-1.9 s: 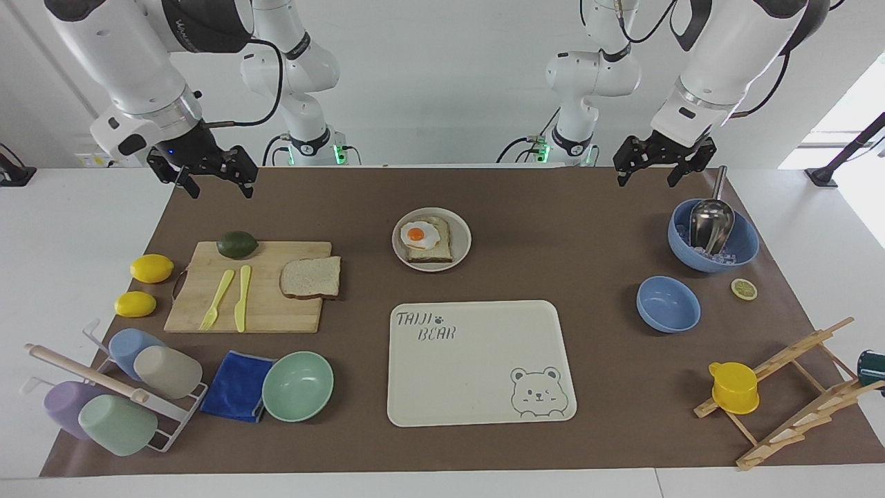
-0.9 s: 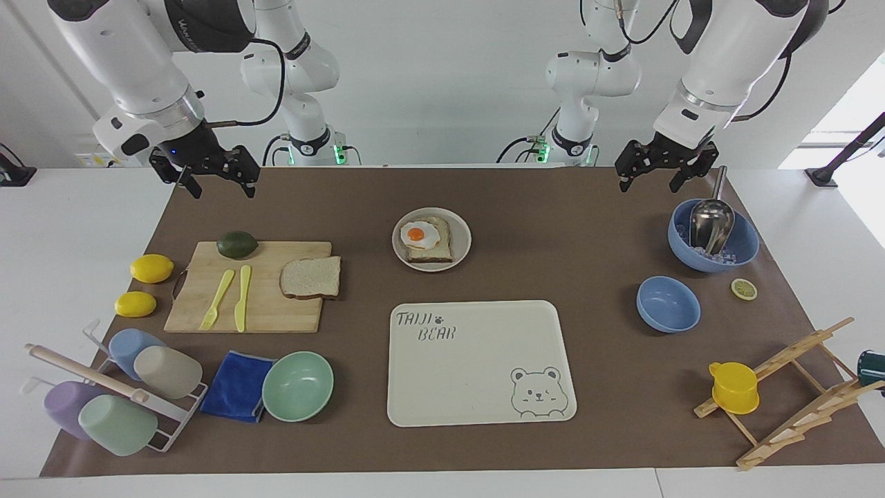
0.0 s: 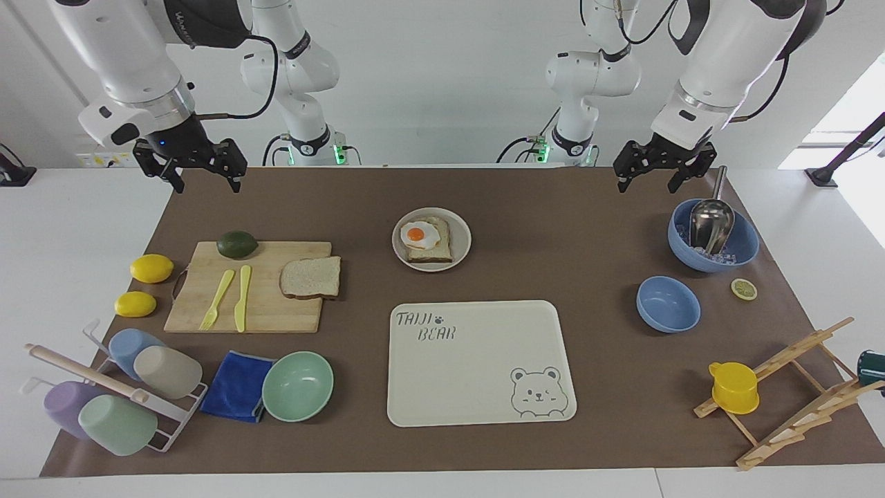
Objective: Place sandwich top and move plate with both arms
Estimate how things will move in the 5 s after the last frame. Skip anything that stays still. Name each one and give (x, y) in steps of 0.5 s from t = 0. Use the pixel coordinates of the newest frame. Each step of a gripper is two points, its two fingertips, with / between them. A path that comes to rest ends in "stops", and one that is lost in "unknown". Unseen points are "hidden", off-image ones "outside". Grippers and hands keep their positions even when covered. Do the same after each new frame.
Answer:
plain bread slice: (311, 278) (311, 278) (311, 278) (311, 278) (311, 278) (311, 278) (308, 278) (312, 265) (347, 213) (383, 202) (409, 223)
robot's right gripper: (184, 189)/(236, 189) (260, 231)/(308, 229) (329, 266)/(364, 266) (311, 278)/(347, 285) (315, 278)/(349, 286) (316, 277)/(344, 283) (319, 274)/(337, 278) (326, 257)/(332, 258) (362, 200)/(366, 202) (405, 195)/(410, 197) (417, 208)/(421, 209)

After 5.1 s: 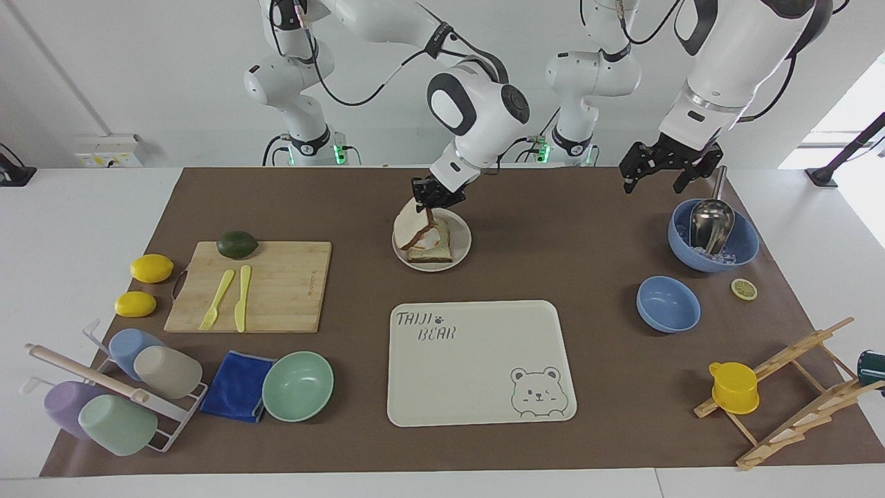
plain bread slice: (412, 225) (418, 233) (422, 234) (427, 235) stops
robot's left gripper: (631, 189)/(677, 188) (631, 189)/(678, 188) (632, 189)/(679, 188) (632, 189)/(679, 188) (631, 192)/(677, 191) (574, 212)/(616, 211) (499, 228)/(535, 230) (470, 231)/(504, 234) (458, 226)/(488, 227) (454, 227)/(477, 226) (461, 231)/(469, 230)
robot's right gripper: (419, 210)/(423, 211) (427, 218)/(431, 219) (435, 220)/(440, 221) (430, 220)/(462, 222) (390, 227)/(429, 230) (307, 215)/(351, 220) (237, 207)/(282, 207) (207, 205)/(255, 199) (196, 199)/(243, 195) stops

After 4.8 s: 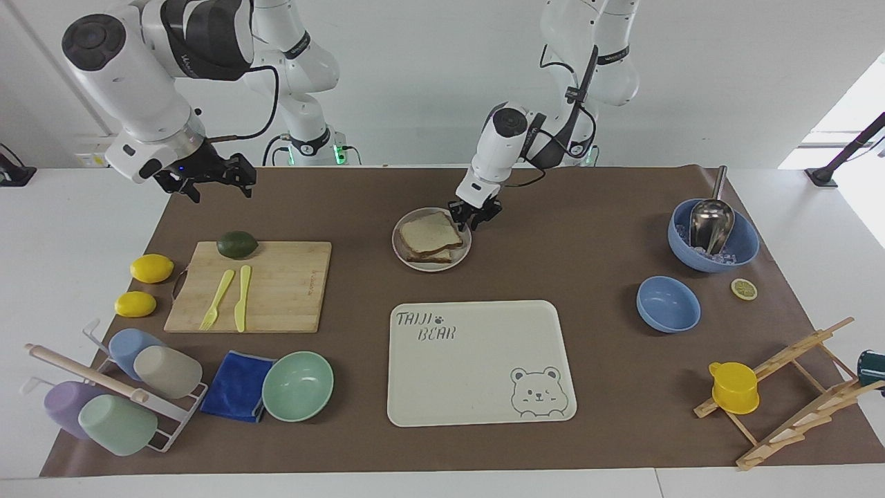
plain bread slice: (430, 234) (432, 234) (436, 243) (448, 249) (472, 284) (479, 335) (479, 351) stops
round off-white plate: (431, 239) (433, 240) (439, 247) (450, 253) (473, 287) (480, 338) (479, 356) stops
sandwich base bread slice: (429, 241) (430, 241) (436, 249) (447, 254) (470, 290) (477, 340) (476, 357) stops
robot's left gripper: (459, 230)/(472, 229) (464, 232)/(466, 231) (469, 235)/(471, 235) (493, 241)/(494, 240) (523, 283)/(525, 282) (520, 334)/(522, 334) (520, 339)/(525, 337) (525, 343)/(557, 334) (587, 298)/(626, 290) (616, 244)/(658, 235) (620, 190)/(662, 186)

